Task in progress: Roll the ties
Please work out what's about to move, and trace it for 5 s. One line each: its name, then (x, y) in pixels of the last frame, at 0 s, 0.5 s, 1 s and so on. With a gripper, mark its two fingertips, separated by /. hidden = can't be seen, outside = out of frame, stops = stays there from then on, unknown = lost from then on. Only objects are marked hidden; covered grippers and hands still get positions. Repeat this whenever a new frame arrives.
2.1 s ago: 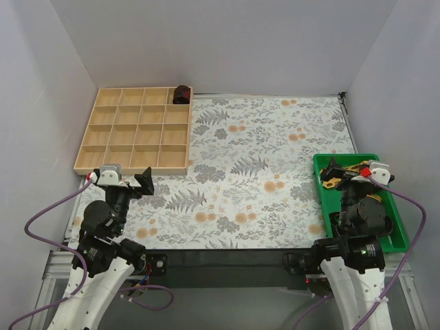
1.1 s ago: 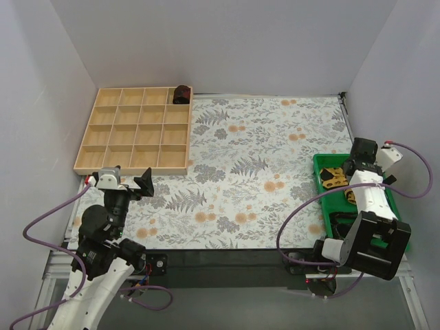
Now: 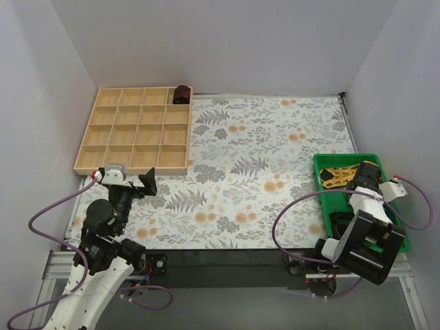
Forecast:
dark brown patterned tie: (357, 224) (357, 224) (355, 222) (352, 221) (343, 216) (332, 210) (320, 205) (309, 199) (309, 199) (309, 199) (298, 204)
robot's left gripper: (122, 164)/(154, 166) (124, 164)/(155, 166) (125, 164)/(156, 166) (126, 164)/(156, 166) (126, 164)/(156, 166) (126, 164)/(157, 166) (144, 165)/(172, 171) stops
robot's right gripper: (362, 205)/(366, 214) (364, 209)/(367, 216) (366, 213)/(366, 215) (344, 185)/(345, 186) (279, 157)/(280, 156) (222, 186)/(234, 173) (247, 182)/(265, 164) (234, 183)/(249, 165) (235, 177)/(244, 167) (243, 175)/(244, 174) (218, 148)/(219, 147)

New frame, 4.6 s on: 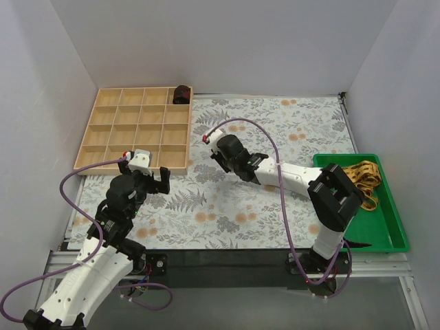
dark brown patterned tie: (309, 198) (295, 205) (280, 212) (273, 215) (272, 214) (272, 214) (272, 214) (265, 212) (251, 207) (242, 204) (244, 204)
robot's right gripper: (224, 159)/(225, 158) (216, 120)/(217, 119) (185, 177)/(185, 175) (199, 173)/(205, 159) (267, 180)/(292, 182) (292, 197)/(315, 213) (300, 209)/(317, 228) (309, 207)/(311, 210) (302, 185)/(304, 185) (253, 174)/(264, 168) (273, 157)/(283, 155)

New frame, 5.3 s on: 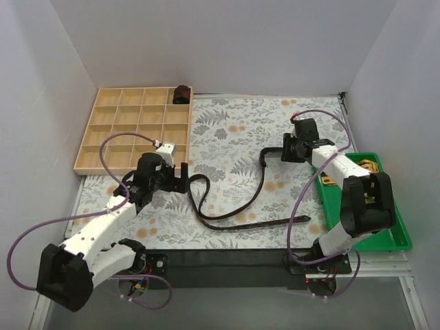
dark brown patterned tie: (244, 204) (247, 200) (248, 194) (248, 194) (245, 196) (242, 191) (242, 187) (242, 187) (242, 186) (242, 183) (243, 181)
robot's left gripper: (167, 177)/(190, 182) (175, 186)/(195, 188) (177, 189)/(196, 192) (182, 187)/(188, 188) (162, 200)/(165, 199) (146, 206)/(148, 206) (144, 197)/(148, 197) (145, 190)/(149, 190) (144, 180)/(149, 180) (152, 181)/(157, 181) (159, 183)/(165, 184)
robot's right gripper: (282, 159)/(290, 159) (277, 139)/(284, 140) (270, 138)/(277, 139) (257, 145)/(265, 144) (253, 157)/(260, 156) (276, 151)/(285, 152) (250, 179)/(263, 173) (247, 227)/(258, 214) (253, 214)/(254, 212) (242, 183)/(243, 182) (247, 183)/(248, 181)

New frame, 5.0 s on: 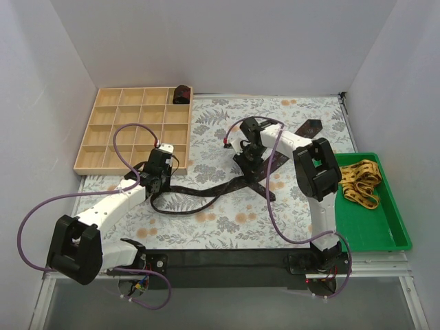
dark brown patterned tie: (243, 181) (243, 178) (243, 178) (242, 178) (239, 179) (235, 181) (232, 184) (230, 186) (227, 188) stops
robot's left gripper: (160, 183)/(166, 184) (175, 181)/(188, 185) (210, 180)/(224, 192) (212, 194)/(215, 196) (175, 203)/(189, 207) (214, 178)/(225, 194) (238, 190)/(240, 199) (247, 180)/(248, 182) (246, 176)/(247, 177) (244, 175)/(251, 177) (235, 165)/(242, 169)
robot's right gripper: (246, 182)/(248, 180) (250, 169)/(260, 161) (263, 185)/(275, 180) (265, 187)/(277, 183) (263, 185)/(274, 182) (270, 171)/(281, 169) (273, 165)/(284, 165) (272, 162)/(282, 162) (270, 155)/(280, 155) (266, 156)/(273, 155) (266, 159)/(273, 159)

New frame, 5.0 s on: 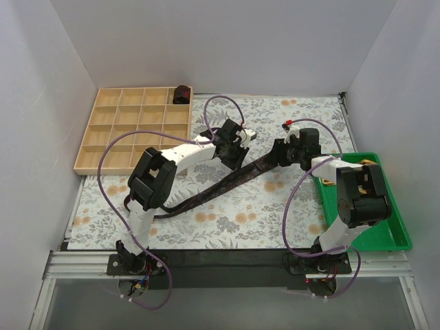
robot's left gripper: (236, 168)/(240, 170) (237, 169)/(240, 171) (241, 169)/(243, 170) (240, 172)/(241, 173) (234, 176)/(236, 177) (228, 165)/(230, 166) (233, 175)/(235, 176) (235, 178)/(237, 179) (238, 176)/(240, 176) (241, 173)/(243, 173) (242, 174)/(246, 174)
robot's right gripper: (264, 160)/(271, 159) (263, 161)/(267, 160) (260, 162)/(263, 162) (260, 163)/(260, 163) (254, 164)/(255, 164) (252, 166)/(253, 166) (252, 165)/(253, 165) (251, 163)/(252, 163) (251, 165)/(251, 165) (250, 164)/(251, 164) (252, 162)/(255, 162)

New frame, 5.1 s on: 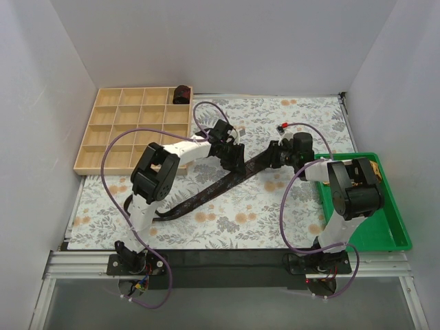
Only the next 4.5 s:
dark brown patterned tie: (219, 188) (219, 186) (219, 186) (220, 185) (221, 185) (222, 184) (223, 184) (222, 181) (219, 183) (232, 171)
robot's left gripper: (240, 172)/(245, 173) (234, 169)/(240, 170) (234, 169)/(240, 170) (234, 172)/(239, 173) (234, 172)/(239, 173) (234, 172)/(239, 173) (233, 172)/(238, 173) (224, 166)/(236, 167) (185, 149)/(199, 151) (158, 172)/(173, 172)
robot's right gripper: (255, 160)/(258, 160) (255, 162)/(259, 162) (251, 163)/(254, 163) (251, 163)/(252, 163) (270, 153)/(271, 153) (277, 149)/(277, 149) (283, 145)/(284, 145) (281, 143)/(287, 144) (249, 159)/(255, 159) (270, 141)/(276, 144)

